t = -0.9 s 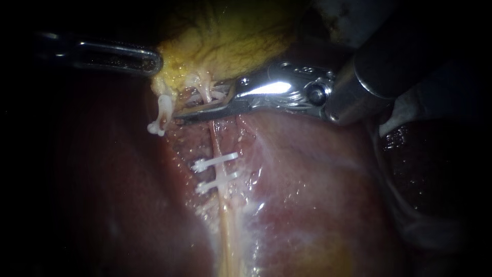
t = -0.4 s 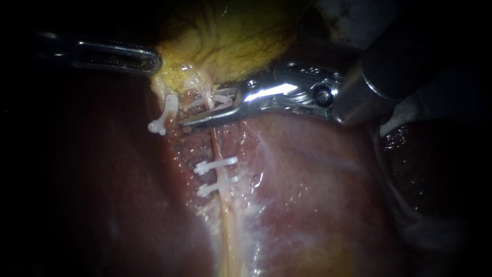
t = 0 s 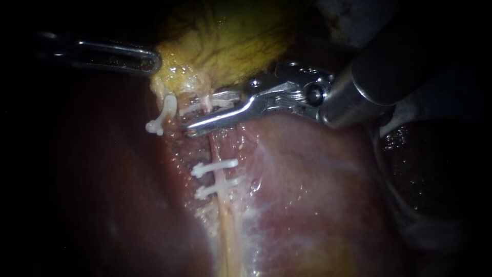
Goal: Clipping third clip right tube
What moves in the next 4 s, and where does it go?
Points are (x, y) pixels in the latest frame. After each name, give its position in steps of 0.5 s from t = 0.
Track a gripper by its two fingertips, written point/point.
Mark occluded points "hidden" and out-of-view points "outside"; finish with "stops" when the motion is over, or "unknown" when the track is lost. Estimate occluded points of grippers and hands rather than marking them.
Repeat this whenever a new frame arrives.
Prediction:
white surgical clip: (208, 110) (206, 115) (212, 125) (204, 137) (201, 142) (199, 134) (197, 126) (195, 120) (193, 113)
right gripper: (186, 130)/(181, 108) (181, 131)/(178, 110) (188, 143)/(184, 123) (182, 157)/(174, 133) (181, 165)/(169, 137) (178, 155)/(169, 132) (173, 144)/(168, 126) (170, 135)/(167, 119) (167, 126)/(165, 112)

